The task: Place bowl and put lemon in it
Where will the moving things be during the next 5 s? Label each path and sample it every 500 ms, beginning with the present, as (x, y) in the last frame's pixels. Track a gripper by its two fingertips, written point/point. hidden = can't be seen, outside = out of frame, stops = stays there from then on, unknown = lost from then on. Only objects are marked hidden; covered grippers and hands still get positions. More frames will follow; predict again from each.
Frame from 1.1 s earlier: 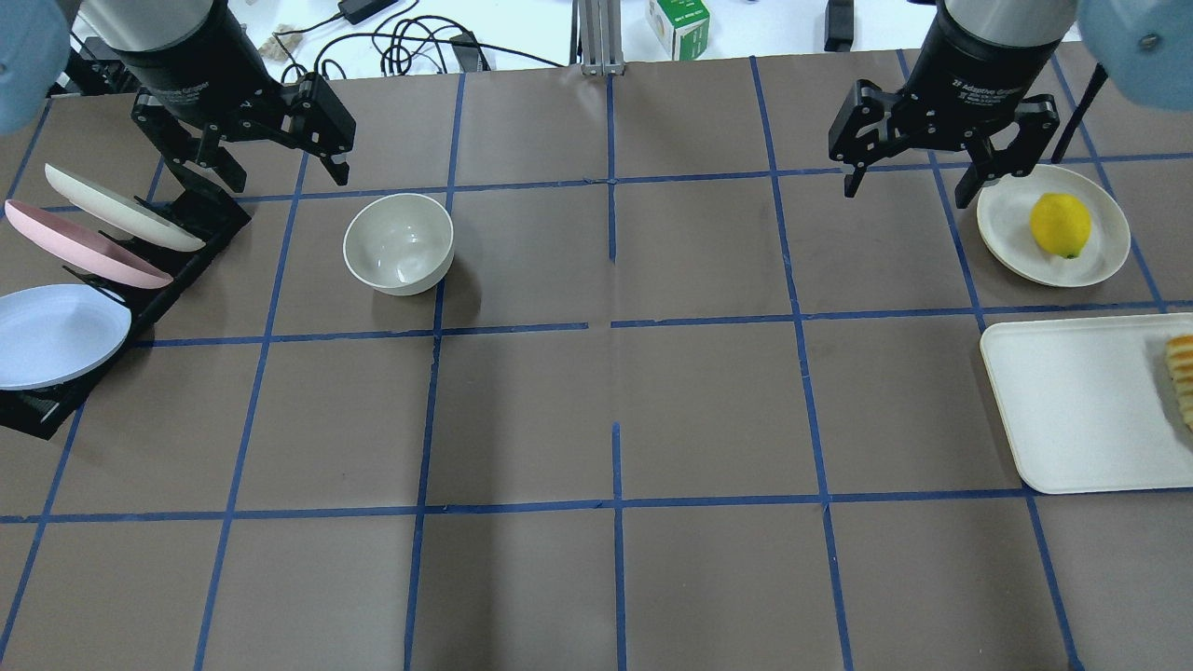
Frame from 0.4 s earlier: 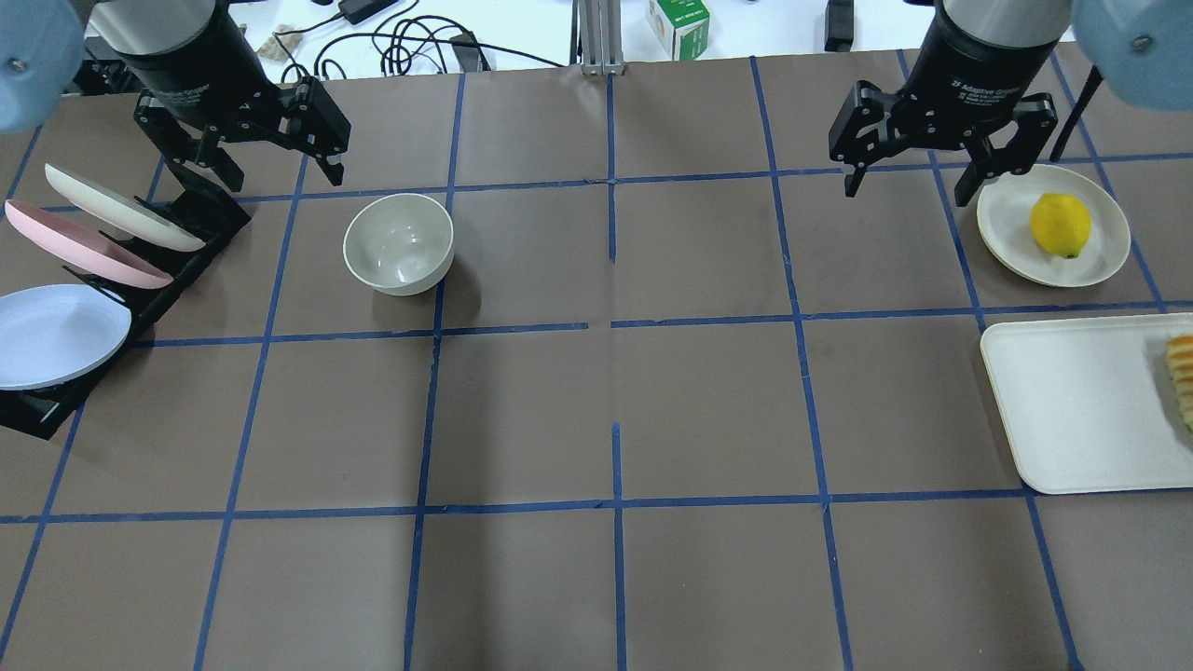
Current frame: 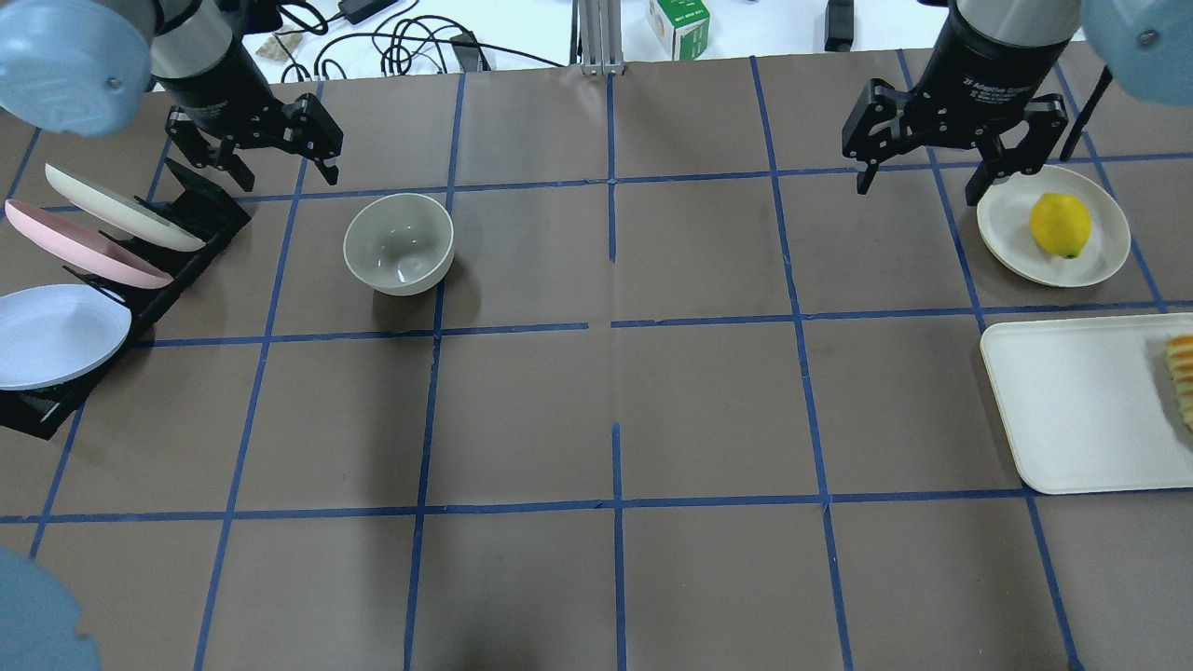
white bowl: (399, 244) (399, 244) (397, 244) (395, 243) (393, 241) (409, 237) (477, 233) (569, 252) (599, 278) (615, 287) (613, 289)
yellow lemon: (1059, 224) (1059, 224) (1059, 224) (1059, 224) (1059, 224) (1059, 224) (1060, 224) (1068, 225) (1069, 213) (1013, 192) (902, 193)
robot's left gripper: (255, 186)/(332, 179) (295, 203)/(360, 198) (313, 241)/(374, 237) (342, 258)/(381, 253) (351, 258)/(351, 258) (356, 251)/(356, 251) (432, 251)/(432, 251) (526, 272)/(526, 272) (552, 300)/(552, 300) (568, 301)/(568, 301) (525, 288)/(571, 273)
robot's right gripper: (864, 189)/(963, 200) (938, 162)/(1028, 176) (1010, 174)/(1092, 178) (1029, 188)/(1104, 183) (1037, 199)/(1108, 191) (1035, 212)/(1103, 204) (1027, 224)/(1091, 216) (1041, 226)/(1086, 221) (1048, 211)/(1097, 210) (981, 187)/(1036, 188) (867, 178)/(923, 181)

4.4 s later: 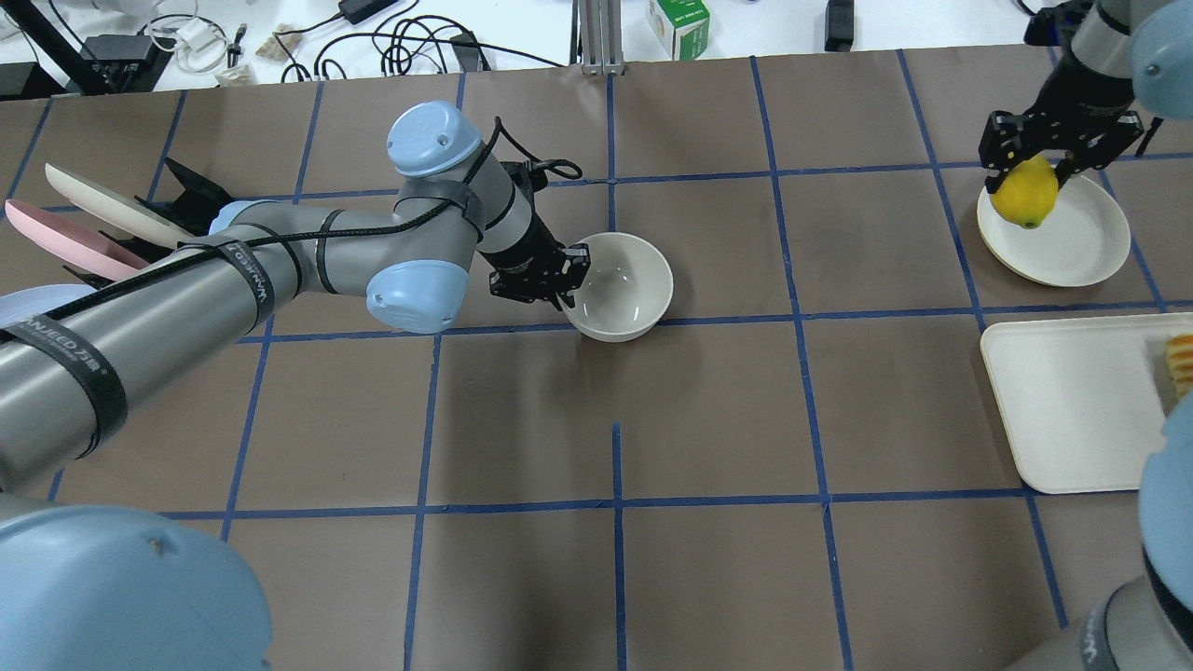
yellow lemon: (1025, 192) (915, 193) (804, 194) (703, 216) (634, 256) (611, 289) (610, 300) stops
robot's left gripper: (568, 302)/(568, 302) (534, 292)/(577, 278) (407, 264)/(469, 253) (282, 216)/(361, 207) (274, 201)/(356, 194) (276, 208)/(357, 202) (275, 208)/(355, 202) (267, 202)/(349, 196) (262, 201)/(346, 194) stops
robot's right gripper: (992, 189)/(1046, 190) (880, 178)/(936, 180) (773, 188)/(828, 196) (671, 208)/(721, 218) (609, 252)/(656, 260) (591, 289)/(637, 296) (588, 294)/(632, 300) (585, 280)/(648, 287) (618, 240)/(691, 247) (746, 190)/(832, 199) (814, 201)/(910, 201)

